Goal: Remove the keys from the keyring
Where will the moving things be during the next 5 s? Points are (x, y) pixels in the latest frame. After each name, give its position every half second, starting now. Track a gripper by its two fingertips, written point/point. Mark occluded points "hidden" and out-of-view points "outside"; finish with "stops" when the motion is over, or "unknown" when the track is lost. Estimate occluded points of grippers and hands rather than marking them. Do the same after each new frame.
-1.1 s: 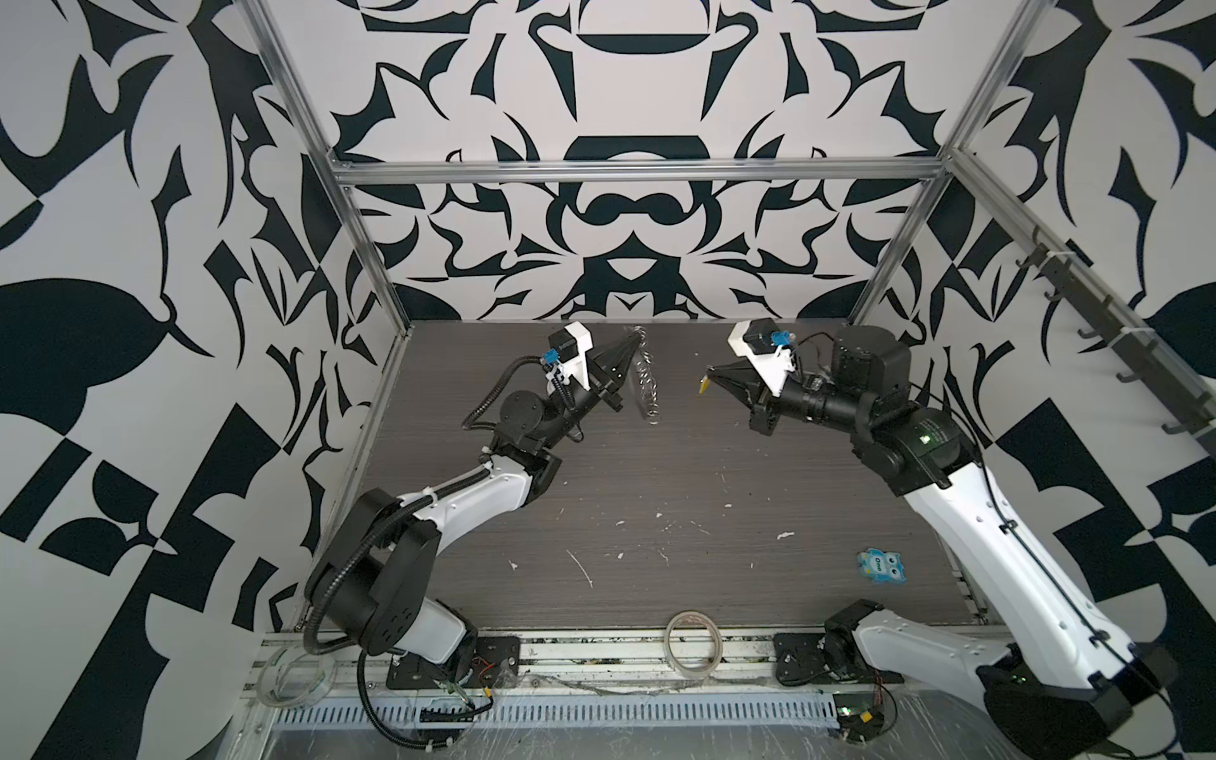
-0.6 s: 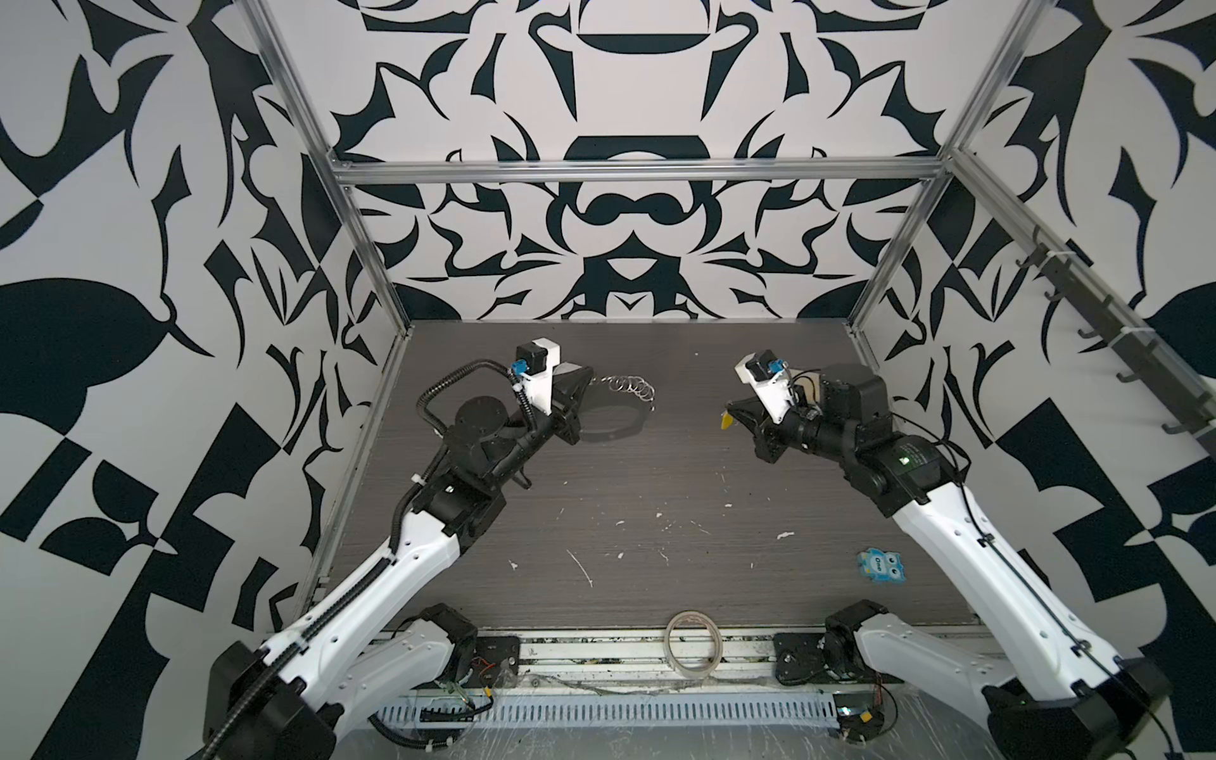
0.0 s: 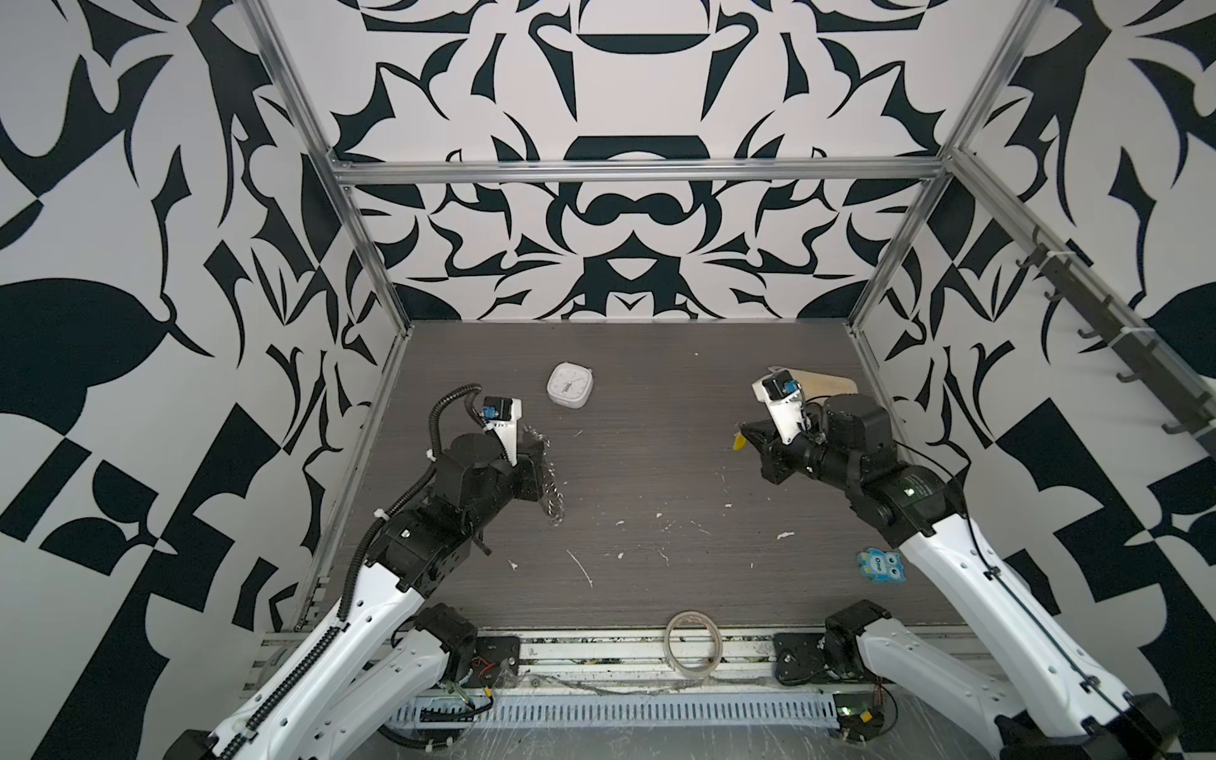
large metal ring with small keyrings: (545, 477) (559, 500) (564, 488) stops
key with yellow tag: (739, 441) (744, 453) (737, 459) (738, 473) (731, 500) (728, 511) stops
left gripper: (543, 443)/(543, 450) (554, 479)/(553, 485) (574, 464)/(568, 462) (582, 444)/(578, 429) (563, 466)/(559, 449) (562, 465)/(556, 447) (541, 423)/(518, 413) (496, 416)/(469, 416) (481, 441)/(463, 427) (476, 468)/(467, 437) (486, 455)/(478, 423)
right gripper: (741, 427)/(741, 431) (744, 442)/(746, 445) (738, 448)/(740, 452) (740, 462)/(742, 466) (730, 488)/(733, 494) (715, 484)/(724, 494) (759, 456)/(763, 484) (769, 453)/(772, 480) (765, 451)/(766, 480) (758, 449)/(758, 479) (758, 439)/(758, 469)

